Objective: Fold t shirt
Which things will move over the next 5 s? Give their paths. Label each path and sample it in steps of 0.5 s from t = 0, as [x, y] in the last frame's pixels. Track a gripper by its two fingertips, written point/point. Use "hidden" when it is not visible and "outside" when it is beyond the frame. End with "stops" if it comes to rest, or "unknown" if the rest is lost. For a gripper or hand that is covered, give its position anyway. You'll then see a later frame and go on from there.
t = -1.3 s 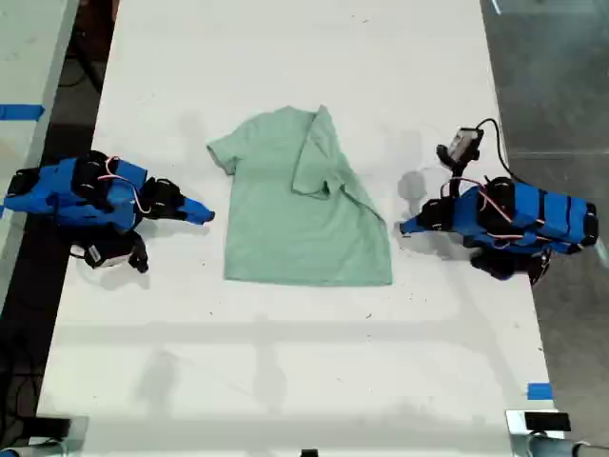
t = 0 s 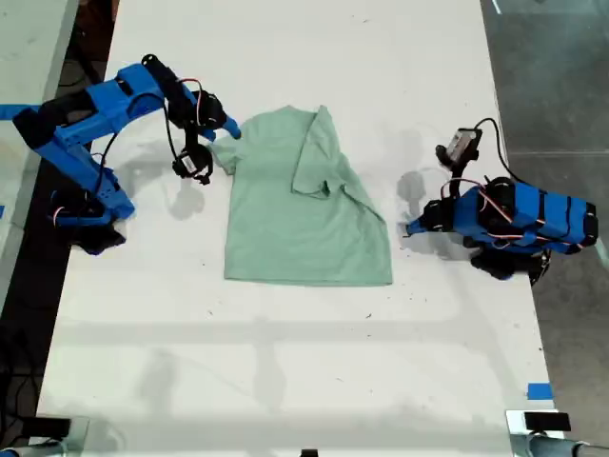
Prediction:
robot's left gripper: [222, 137]/[236, 136] [212, 143]/[224, 142] [217, 142]/[218, 142] [278, 147]/[278, 147] [289, 174]/[291, 174] [279, 142]/[280, 142] [201, 165]/[202, 165] [206, 211]/[206, 211] stops

